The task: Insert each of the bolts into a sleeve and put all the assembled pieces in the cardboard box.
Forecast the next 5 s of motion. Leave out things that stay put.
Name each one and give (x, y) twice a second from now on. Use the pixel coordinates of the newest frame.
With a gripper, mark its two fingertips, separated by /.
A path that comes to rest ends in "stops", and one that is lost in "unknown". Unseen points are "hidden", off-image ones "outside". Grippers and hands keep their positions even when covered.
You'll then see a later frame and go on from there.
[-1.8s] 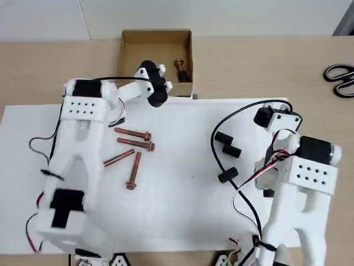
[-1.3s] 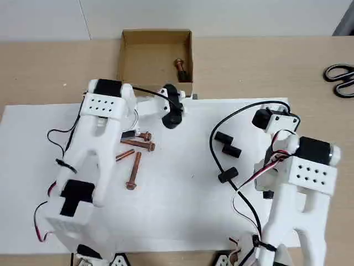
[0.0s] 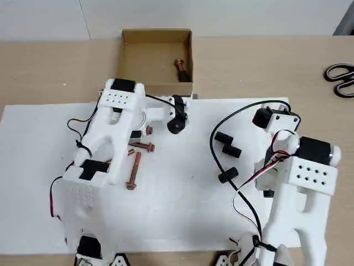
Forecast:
copper bolt: (135, 128) (136, 126) (137, 124) (137, 124) (137, 124) (137, 124) (137, 123) hidden hidden (118, 132) (122, 129)
left gripper: (134, 125)/(133, 134) (136, 123)/(134, 131) (137, 121)/(136, 128) (138, 120)/(137, 129) (137, 118)/(136, 130) (138, 119)/(137, 130) (139, 120)/(139, 127) (142, 111)/(142, 118) (136, 103)/(140, 108) (119, 121)/(126, 125) (118, 126)/(127, 129)
right gripper: (262, 169)/(268, 177) (262, 169)/(268, 177) (262, 169)/(268, 177) (262, 169)/(268, 177) (262, 169)/(268, 177) (262, 169)/(268, 177) (262, 169)/(268, 177) (262, 169)/(268, 177) (260, 168)/(268, 174) (261, 172)/(271, 175) (257, 175)/(269, 174)

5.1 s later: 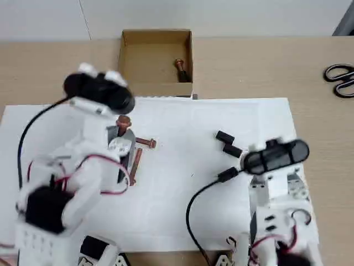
copper bolt: (123, 129) (121, 148) (124, 153) (139, 157) (153, 162) (157, 161) (157, 162) (159, 168) (162, 177) (166, 182) (169, 184)
left gripper: (119, 126)/(128, 129) (117, 145)/(127, 146) (115, 146)/(126, 146) (130, 148)/(140, 146) (146, 155)/(156, 153) (150, 155)/(161, 153) (151, 155)/(161, 154) (153, 162)/(162, 162) (156, 172)/(165, 175) (157, 174)/(169, 187) (155, 172)/(173, 195)
right gripper: (256, 175)/(268, 174) (231, 170)/(242, 166) (198, 176)/(208, 169) (173, 187)/(182, 179) (166, 192)/(175, 183) (165, 193)/(174, 184) (165, 192)/(173, 184) stops

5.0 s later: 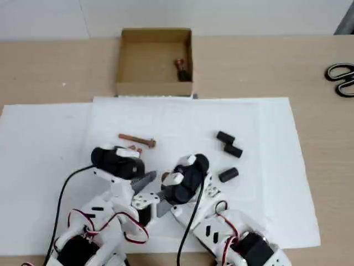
copper bolt: (169, 184) (172, 181) (193, 159) (214, 136) (211, 91) (192, 56) (173, 59) hidden hidden hidden hidden
left gripper: (155, 172)/(173, 195) (147, 162)/(152, 163) (136, 158)/(141, 160) (124, 154)/(130, 157) (120, 152)/(125, 155) (119, 153)/(124, 155) (116, 153)/(121, 156) stops
right gripper: (166, 190)/(175, 182) (167, 186)/(176, 178) (187, 162)/(198, 156) (207, 139)/(219, 134) (204, 94)/(216, 90) (186, 59)/(197, 56) (168, 61)/(178, 58) (162, 65)/(178, 60) (164, 57)/(182, 52) (181, 74)/(197, 74) (199, 90)/(212, 97)

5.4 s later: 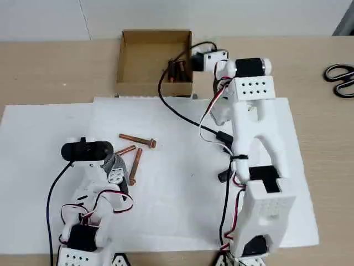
right gripper: (213, 104)/(225, 115) (220, 125)/(230, 121) (224, 139)/(233, 126) (225, 143)/(234, 129) (227, 144)/(235, 131) (229, 144)/(235, 133) (231, 144)/(236, 135) (225, 134)/(230, 125) (218, 121)/(224, 113) (225, 120)/(235, 117) (246, 149)/(258, 147)

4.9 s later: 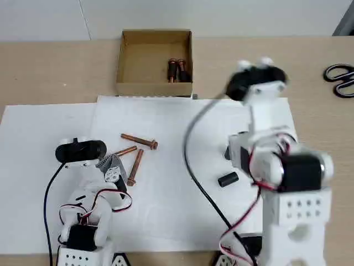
black sleeve: hidden (262, 165) (261, 174) (261, 174) (269, 176) stops
left gripper: (111, 153)/(116, 155) (103, 146)/(108, 146) (90, 125)/(96, 125) (92, 95)/(98, 97) (104, 114)/(109, 119) (112, 124)/(112, 134) (125, 129)/(124, 143) (131, 131)/(129, 144) (137, 133)/(134, 145) (140, 131)/(137, 143) (140, 129)/(137, 143)
right gripper: (244, 145)/(256, 142) (256, 166)/(268, 165) (254, 172)/(267, 174) (254, 172)/(267, 174) (263, 173)/(275, 177) stops

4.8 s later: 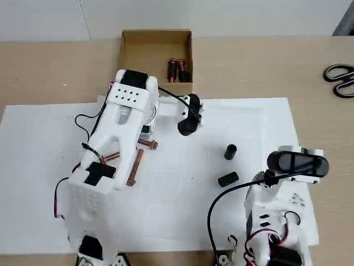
copper bolt: (140, 141) (140, 141) (141, 140) (142, 133) (143, 131) (143, 130) (144, 131) (147, 113) hidden (143, 53) (111, 33)
black sleeve: (269, 177) (269, 177) (269, 177) (269, 177) (269, 177) (269, 177) (269, 177) (269, 177) (262, 176) (251, 170) (247, 166)
left gripper: (140, 129)/(137, 141) (140, 131)/(136, 146) (141, 134)/(138, 145) (144, 130)/(141, 138) (145, 127)/(144, 135) (145, 127)/(144, 134) (146, 127)/(145, 135) (150, 110)/(149, 117) (155, 83)/(157, 90) (141, 49)/(148, 54) (105, 31)/(117, 32)
right gripper: (262, 175)/(275, 178) (262, 175)/(275, 178) (262, 175)/(275, 178) (262, 175)/(275, 178) (262, 175)/(275, 178) (262, 175)/(275, 178) (262, 175)/(275, 178) (262, 175)/(275, 178) (255, 175)/(268, 177) (245, 168)/(257, 170) (241, 165)/(253, 165)

